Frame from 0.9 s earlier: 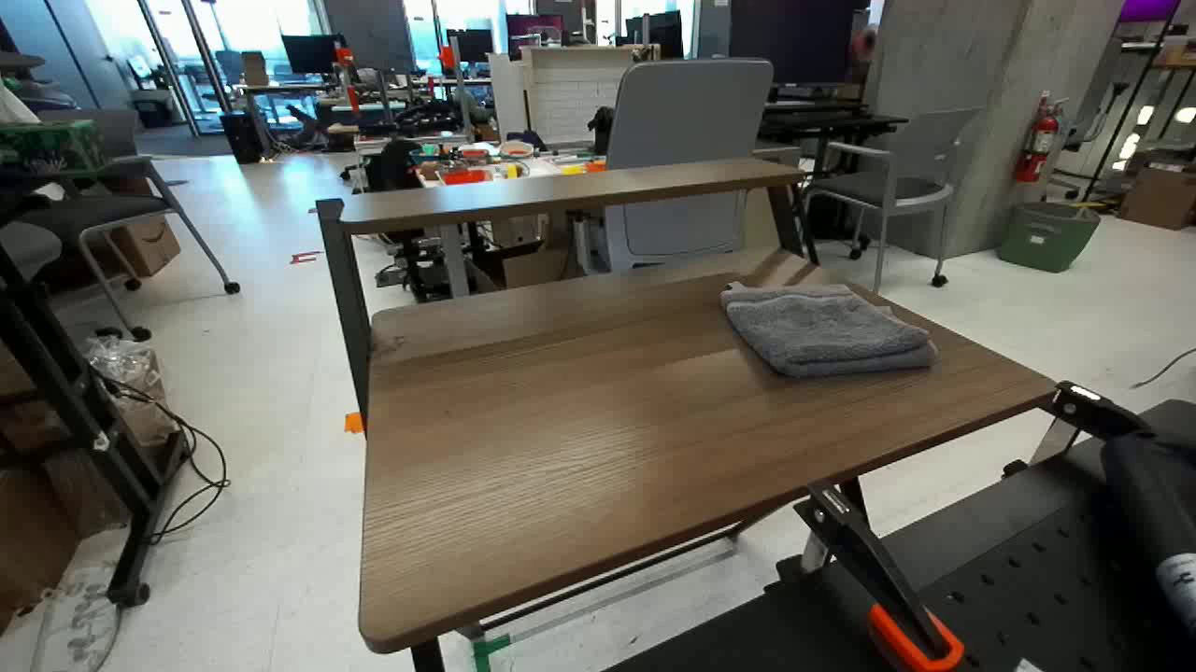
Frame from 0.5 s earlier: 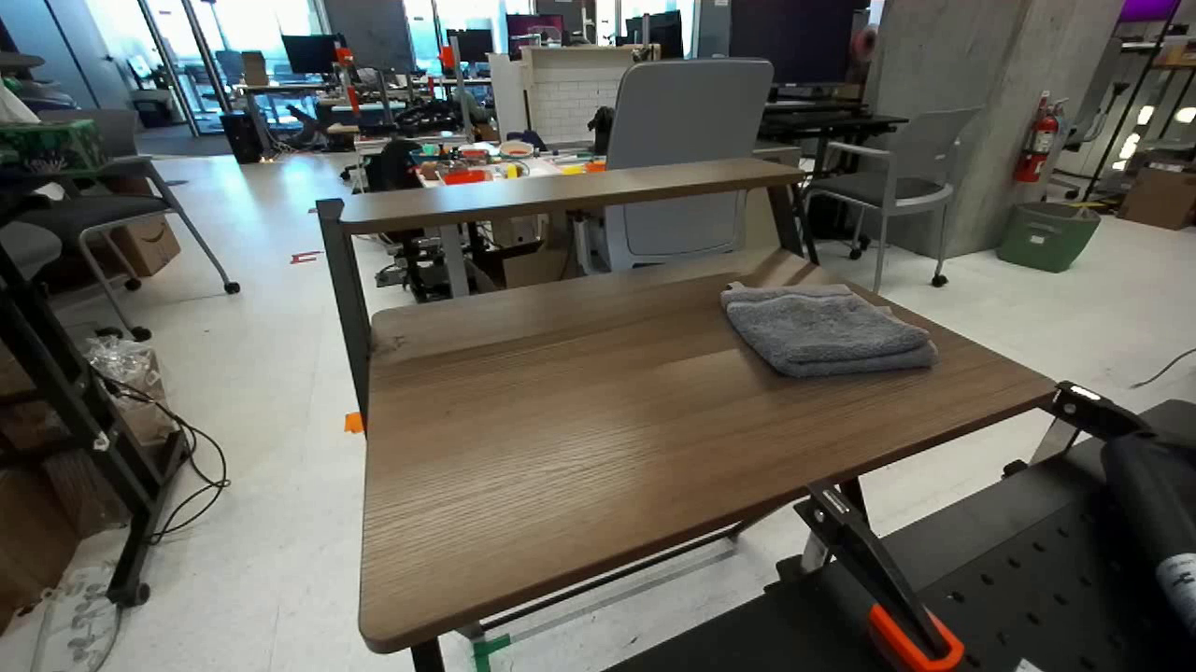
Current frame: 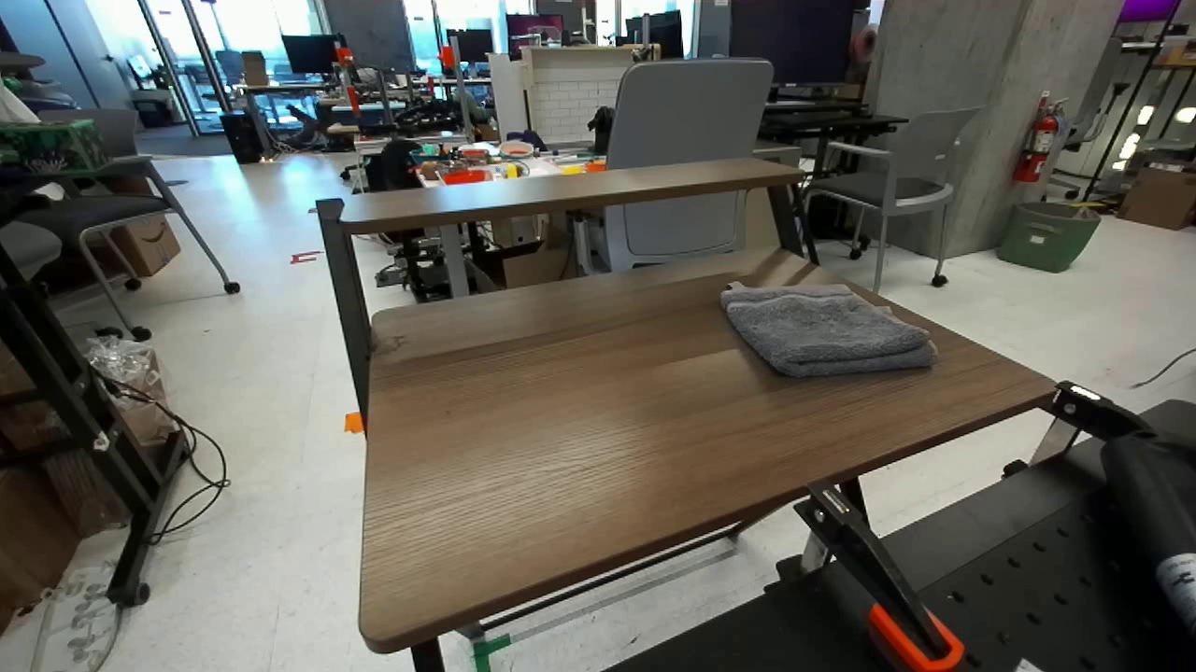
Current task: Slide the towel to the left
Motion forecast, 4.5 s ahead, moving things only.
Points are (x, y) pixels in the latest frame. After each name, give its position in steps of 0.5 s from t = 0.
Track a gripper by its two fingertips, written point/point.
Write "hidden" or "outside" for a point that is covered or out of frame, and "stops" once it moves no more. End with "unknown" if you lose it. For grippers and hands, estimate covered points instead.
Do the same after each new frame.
folded grey towel: (826, 330) (826, 330) (826, 330) (826, 330) (826, 330) (826, 330) (821, 329) (776, 328) (710, 337) (652, 345)
gripper: outside outside outside (956, 162)/(885, 172) (905, 246)/(839, 257) (890, 287)/(823, 296) (867, 324)/(799, 334) (814, 326)/(751, 342) (745, 326)/(688, 354) (685, 331)/(632, 367)

